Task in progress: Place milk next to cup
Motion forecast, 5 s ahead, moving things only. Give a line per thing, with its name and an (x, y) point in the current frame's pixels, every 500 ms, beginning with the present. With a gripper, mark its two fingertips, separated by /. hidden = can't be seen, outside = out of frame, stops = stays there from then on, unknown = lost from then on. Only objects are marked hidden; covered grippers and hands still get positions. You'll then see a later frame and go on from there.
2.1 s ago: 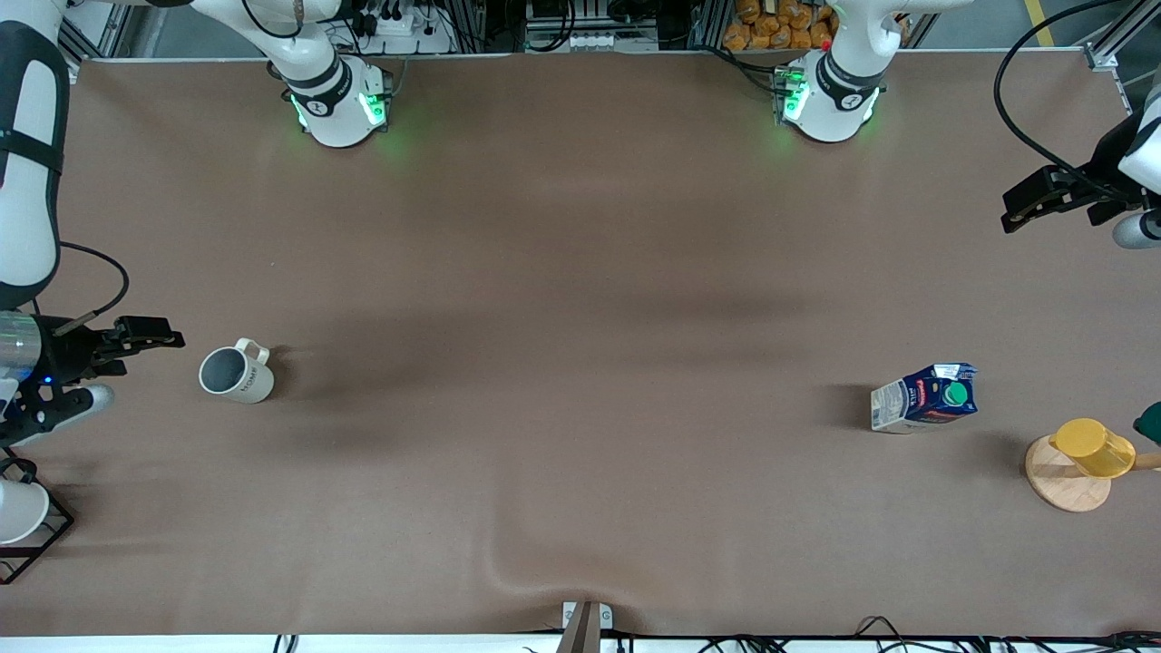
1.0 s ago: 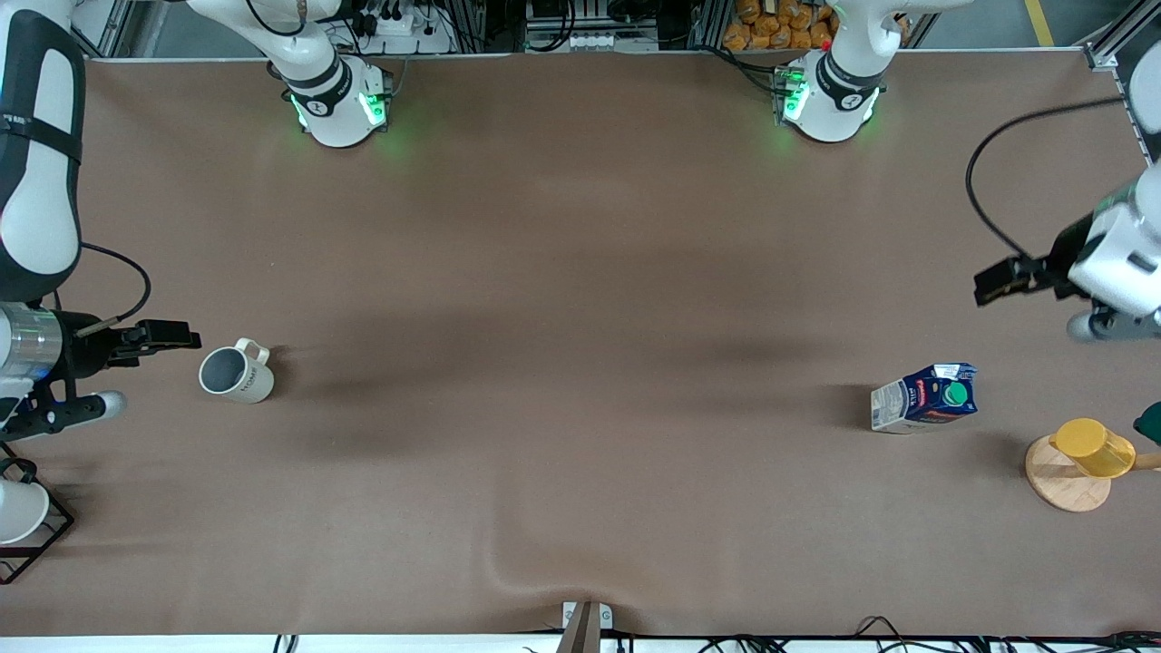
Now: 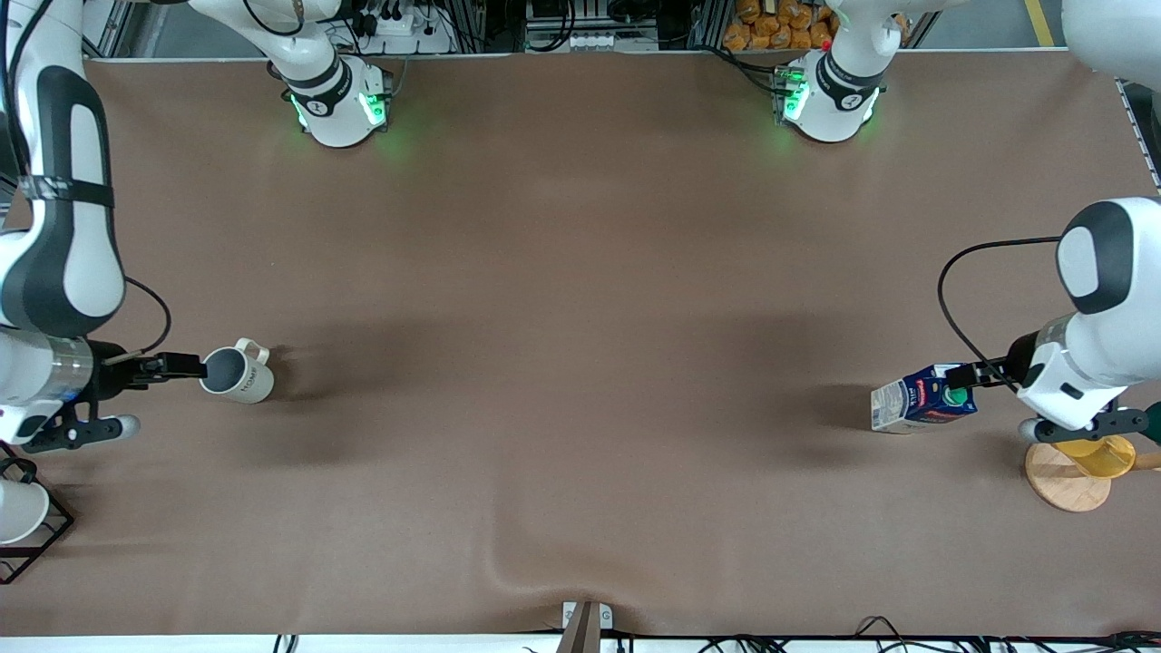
white mug: (236, 372) (236, 372) (236, 372) (236, 372) (238, 373) (248, 372) (286, 376) (400, 371) (523, 364) (579, 360) (591, 359)
blue and white milk carton: (923, 397) (923, 397) (923, 397) (923, 397) (924, 398) (924, 400) (915, 394) (897, 386) (873, 376) (850, 365) (819, 352)
robot's left gripper: (953, 384)/(1013, 375) (939, 387)/(997, 379) (929, 391)/(986, 383) (927, 393)/(978, 386) (935, 392)/(959, 388) (934, 394)/(957, 391) (922, 388)/(946, 387) (914, 375)/(939, 374) (881, 365)/(906, 363) (860, 352)/(884, 350) (829, 339)/(853, 339)
robot's right gripper: (147, 382)/(202, 372) (155, 388)/(206, 373) (164, 388)/(206, 369) (190, 387)/(209, 379) (198, 385)/(199, 384) (201, 380)/(202, 379) (227, 381)/(228, 381) (354, 376)/(355, 376) (501, 350)/(503, 350) (553, 350)/(554, 350) (568, 347)/(570, 347)

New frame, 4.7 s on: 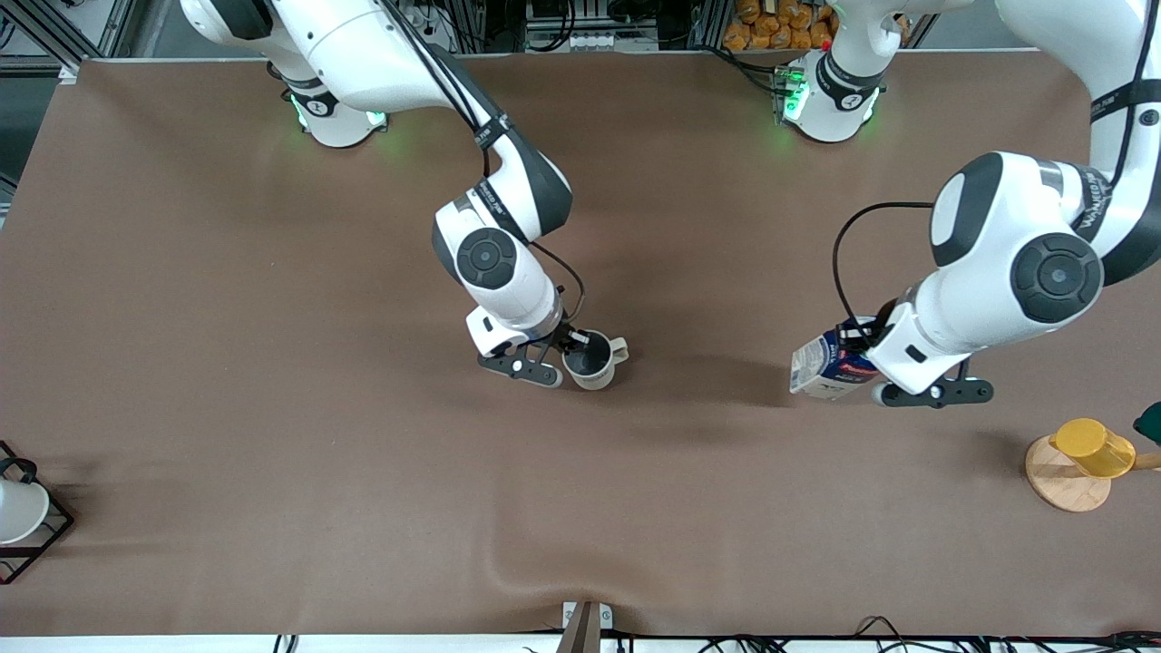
blue and white milk carton: (840, 359) (800, 344) (748, 323) (696, 301) (656, 294) (626, 297) (596, 299) stops
robot's left gripper: (847, 346)/(871, 344) (809, 331)/(834, 330) (762, 310)/(787, 310) (694, 278)/(718, 276) (639, 256)/(661, 252) (602, 260)/(624, 255) (590, 279)/(612, 275) (585, 287)/(606, 282) (583, 292)/(604, 288) (572, 293)/(612, 285) (564, 278)/(620, 268)
robot's right gripper: (565, 348)/(566, 348) (564, 347)/(572, 349) (541, 347)/(582, 360) (461, 369)/(511, 385) (387, 376)/(439, 384) (350, 387)/(403, 392) (250, 398)/(302, 394) (170, 366)/(227, 367) (72, 295)/(138, 290) (32, 241)/(101, 236) (24, 254)/(95, 250)

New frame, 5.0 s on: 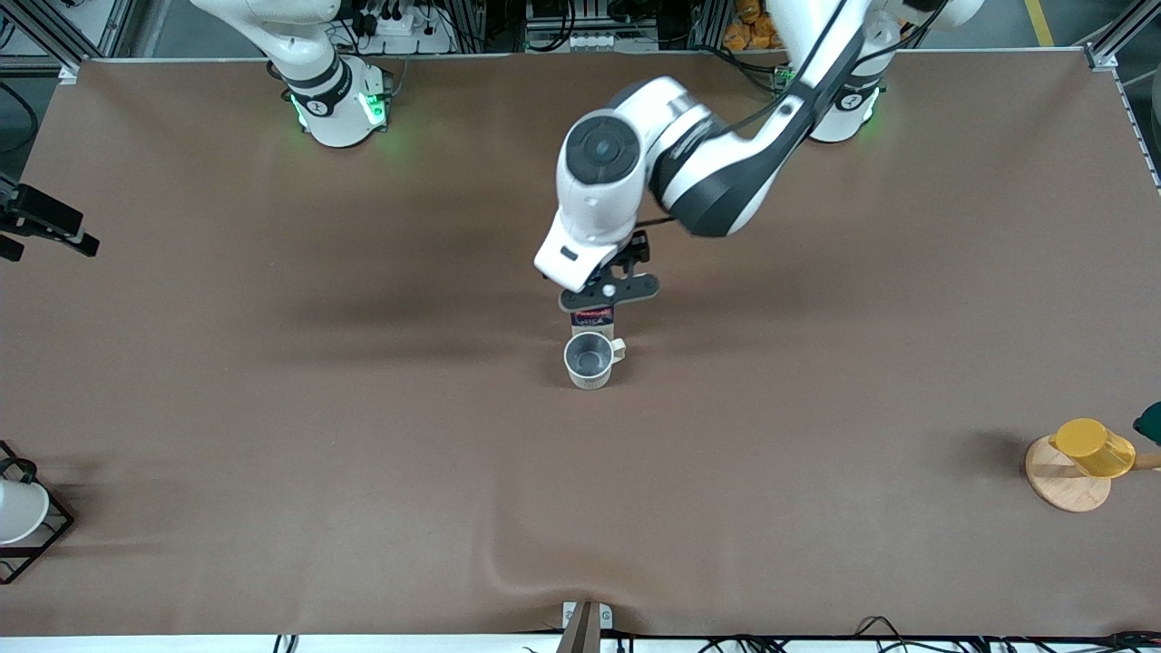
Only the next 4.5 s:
robot's left gripper: (566, 278)/(622, 268) (674, 307)/(739, 294) (809, 339)/(877, 329) (887, 332)/(956, 323) (905, 314)/(975, 305) (929, 290)/(1001, 278) (963, 263)/(1037, 252) (991, 257)/(1067, 247) (995, 253)/(1071, 243) (983, 245)/(1058, 236)
robot's right gripper: (23, 255)/(93, 250) (10, 254)/(84, 249) (7, 253)/(81, 247) outside/(57, 245) outside/(67, 244) outside/(74, 242) stops

